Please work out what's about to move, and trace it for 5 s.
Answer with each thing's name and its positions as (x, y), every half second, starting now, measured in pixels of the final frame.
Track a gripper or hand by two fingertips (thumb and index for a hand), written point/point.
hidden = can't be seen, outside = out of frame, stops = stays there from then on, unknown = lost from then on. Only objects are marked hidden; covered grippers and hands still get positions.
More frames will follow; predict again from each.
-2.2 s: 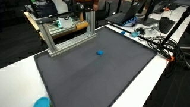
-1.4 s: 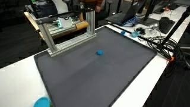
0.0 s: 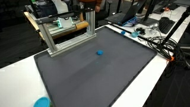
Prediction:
gripper: outside (75, 1)/outside (75, 4)/(85, 2) (75, 5)/(85, 3) (76, 6)/(86, 4) (77, 7)/(85, 6) (77, 8)/(84, 7) (76, 8)/(84, 7) (76, 8)/(84, 7) stops

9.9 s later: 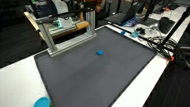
wooden roller: (82, 22) (83, 22) (92, 16) (98, 19) (101, 22) (102, 28) (102, 39) (101, 41) (101, 44) (101, 46) (101, 47)
human hand: (96, 10)/(97, 12) (96, 10)/(97, 12) (96, 9)/(98, 11) (102, 10)/(103, 12) (110, 11)/(111, 13) (112, 10)/(113, 12) (110, 9)/(111, 11) (109, 9)/(110, 11) (108, 10)/(109, 12) stops
gripper: (78, 7)/(83, 6) (78, 7)/(83, 6) outside (94, 0)/outside (95, 1)/(101, 0) (98, 9)/(104, 8) (100, 23)/(105, 21) (99, 26)/(103, 25) (100, 30)/(104, 28) (100, 32)/(104, 31) (100, 33)/(104, 32)

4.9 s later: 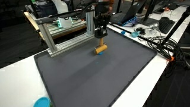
wooden roller: (101, 47) (102, 49) (108, 48) (103, 46) (102, 45) (102, 47) (102, 49) (100, 48) (100, 49) stops
gripper: (100, 33)/(104, 31) (101, 35)/(105, 34) (104, 35)/(109, 33) (100, 31)/(105, 29) (100, 31)/(104, 30) (100, 33)/(104, 32) (99, 35)/(103, 34) (98, 35)/(102, 33) (98, 37)/(102, 35) (96, 37)/(101, 35) (95, 36)/(100, 35)

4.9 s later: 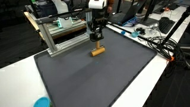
wooden roller: (98, 49) (101, 47) (103, 45) (101, 47) (98, 48) (96, 48) (96, 49) (96, 50) (96, 50) (97, 50) (98, 50)
gripper: (95, 36)/(100, 35) (97, 35)/(102, 34) (99, 29)/(104, 27) (98, 33)/(103, 31) (94, 35)/(99, 33) (93, 35)/(98, 33) (93, 37)/(99, 36) (93, 38)/(98, 37) (94, 37)/(100, 35) (95, 36)/(100, 34) (96, 38)/(101, 36)

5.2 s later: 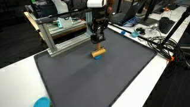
wooden roller: (99, 51) (99, 51) (99, 51) (99, 51) (99, 52) (99, 52) (100, 53) (100, 54) (99, 55) (99, 56) (99, 58)
gripper: (96, 38)/(101, 36) (97, 39)/(102, 37) (97, 39)/(102, 37) (96, 39)/(102, 37) (96, 40)/(102, 38) (97, 40)/(103, 39) (97, 41)/(103, 40) (98, 42)/(104, 41) (97, 43)/(103, 42) (96, 44)/(103, 44) (96, 45)/(103, 44)

